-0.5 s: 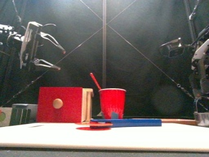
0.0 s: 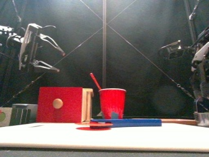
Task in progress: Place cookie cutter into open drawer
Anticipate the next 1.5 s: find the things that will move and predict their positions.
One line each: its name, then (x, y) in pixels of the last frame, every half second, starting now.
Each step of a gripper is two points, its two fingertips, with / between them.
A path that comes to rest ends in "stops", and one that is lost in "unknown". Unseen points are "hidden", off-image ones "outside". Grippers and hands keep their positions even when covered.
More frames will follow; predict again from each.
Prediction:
metal cookie cutter with handle: (202, 115) (179, 98) (112, 67) (83, 76)
right gripper: (201, 104)/(198, 102) (179, 86)/(177, 84) (119, 58)/(116, 56) (88, 67)/(86, 65)

